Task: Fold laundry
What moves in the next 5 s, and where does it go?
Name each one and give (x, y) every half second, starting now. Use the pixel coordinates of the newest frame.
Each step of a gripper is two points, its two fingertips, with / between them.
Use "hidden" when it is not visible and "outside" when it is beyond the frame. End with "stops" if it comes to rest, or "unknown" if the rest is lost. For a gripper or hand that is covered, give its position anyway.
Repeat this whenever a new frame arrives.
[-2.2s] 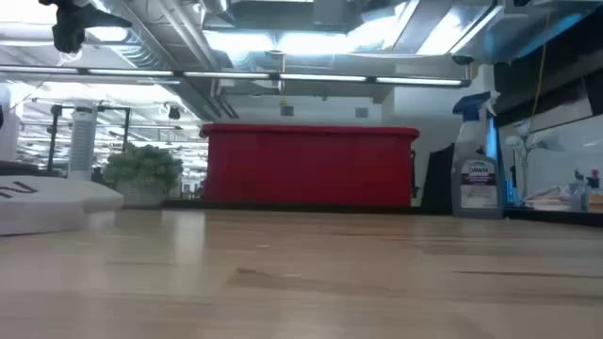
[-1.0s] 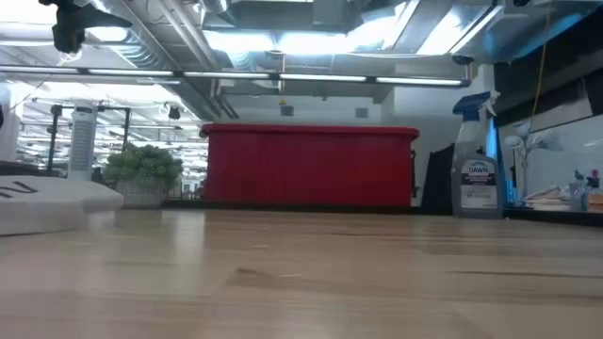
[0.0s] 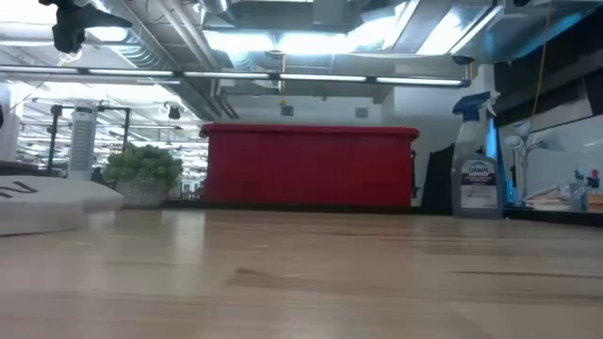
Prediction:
robot's left gripper: (133, 25)/(134, 2) (133, 25)/(134, 2) (136, 26)/(142, 5) (137, 25)/(143, 4) (176, 3)/outside (197, 2)/(203, 5) (218, 48)/(221, 57) (235, 85)/(238, 94) (241, 109)/(243, 118) (241, 95)/(246, 100) (245, 80)/(252, 82)
robot's right gripper: outside outside outside outside outside outside (389, 21)/(394, 19) (379, 76)/(382, 73) (368, 103)/(370, 99) (364, 114)/(366, 110) (346, 90)/(350, 90)

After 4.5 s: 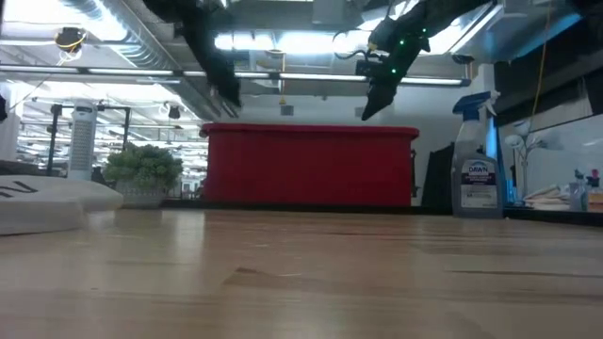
red plastic bin: (309, 166) (309, 166) (309, 166) (309, 166) (309, 166) (310, 165) (313, 161) (316, 155) (313, 152) stops
robot's left gripper: (241, 95)/(246, 100) (245, 80)/(252, 82) (242, 51)/(250, 48) (241, 53)/(250, 47) (243, 60)/(251, 56) (251, 56)/(256, 53) (251, 56)/(256, 53) (249, 59)/(254, 60) (240, 103)/(242, 108) (234, 119)/(235, 122) (226, 117)/(225, 117)
robot's right gripper: (364, 114)/(366, 110) (346, 90)/(350, 90) (339, 66)/(342, 67) (340, 67)/(343, 67) (340, 84)/(343, 81) (349, 132)/(350, 127) (350, 137)/(351, 135) (351, 117)/(351, 117) (349, 114)/(349, 115) (348, 113)/(348, 114) (356, 114)/(356, 115)

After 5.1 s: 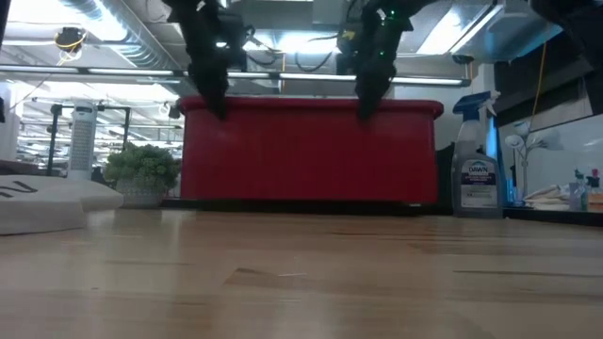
black garment: hidden hidden hidden hidden hidden hidden (341, 58) (436, 80) (489, 127) (476, 171) (476, 171)
robot's left gripper: (225, 117)/(225, 116) (214, 109)/(212, 106) (208, 99)/(204, 89) (226, 60)/(225, 49) outside (241, 18)/(246, 14) (237, 25)/(243, 22) (251, 52)/(257, 48) (258, 50)/(264, 45) (254, 54)/(259, 49) (253, 55)/(256, 52)
robot's right gripper: (360, 114)/(359, 115) (375, 102)/(374, 105) (381, 79)/(378, 99) (358, 52)/(358, 61) (330, 103)/(337, 100) (336, 131)/(338, 132) outside outside outside (354, 59)/(361, 67) (383, 157)/(395, 154)

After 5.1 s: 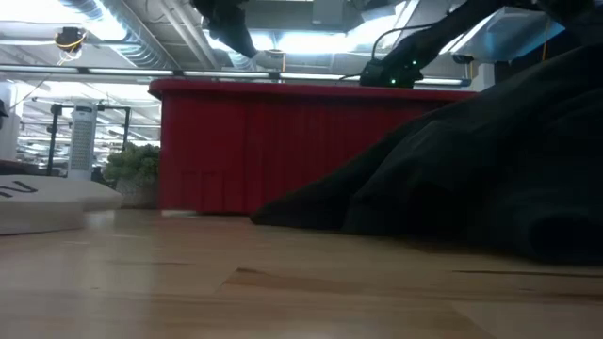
black garment: (476, 171) (476, 171) (476, 171) (476, 171) (476, 171) (476, 171) (476, 171) (476, 171) (475, 174) (474, 178) (457, 196)
yellow shirt: hidden hidden hidden hidden hidden hidden hidden (428, 58) (480, 52) (567, 42) (495, 94)
robot's right gripper: (385, 161)/(396, 156) (366, 130)/(366, 130) (378, 14)/(378, 14) (379, 114)/(375, 108) (383, 176)/(382, 170) (392, 174)/(393, 174) (368, 32)/(368, 32) outside outside outside outside

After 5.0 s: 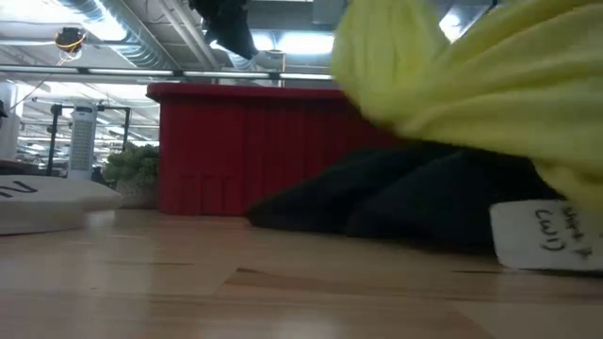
yellow shirt: (495, 94) (504, 108) (504, 108) (504, 108) (504, 108) (504, 108) (504, 108) (508, 109) stops
small white cloth: hidden hidden hidden hidden (347, 68) (366, 6) (396, 49) (383, 101) (373, 143) stops
robot's left gripper: (250, 57)/(256, 53) (247, 60)/(252, 56) (250, 75)/(254, 71) (254, 66)/(257, 62) (254, 66)/(257, 61) (254, 66)/(258, 61) (253, 67)/(257, 62) (251, 69)/(254, 63) (255, 59)/(257, 53) (245, 26)/(248, 19) (241, 30)/(243, 26)
robot's right gripper: outside (354, 9)/(348, 22) (354, 102)/(356, 108) (370, 175)/(374, 180) (354, 88)/(354, 88) outside outside outside (311, 65)/(313, 71) (297, 162)/(303, 163) (294, 74)/(294, 74)

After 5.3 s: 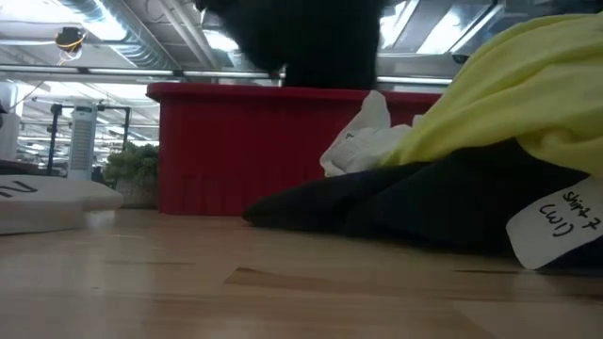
black garment: (454, 196) (454, 196) (454, 196) (454, 197) (454, 202) (454, 202) (454, 202) (454, 202) (454, 202) (455, 205) (456, 209)
yellow shirt: (511, 110) (511, 110) (511, 110) (514, 112) (518, 114) (518, 114) (518, 114) (518, 114) (518, 114) (522, 117) (526, 121)
dark denim jeans: (316, 55) (391, 47) (403, 55) (282, 87) (259, 127) (259, 127) (259, 127) (234, 129) (222, 131) (228, 140) (236, 151)
robot's left gripper: (240, 28)/(244, 24) (251, 28)/(256, 22) (254, 27)/(258, 20) (234, 23)/(232, 14) (220, 4)/outside (208, 38)/(202, 28) (200, 43)/(194, 33) (203, 39)/(199, 29) (211, 33)/(208, 23) (211, 32)/(209, 22) (205, 37)/(203, 27)
robot's right gripper: outside outside outside outside outside/(385, 9) (406, 35)/(415, 49) (416, 73)/(423, 84) outside outside outside outside

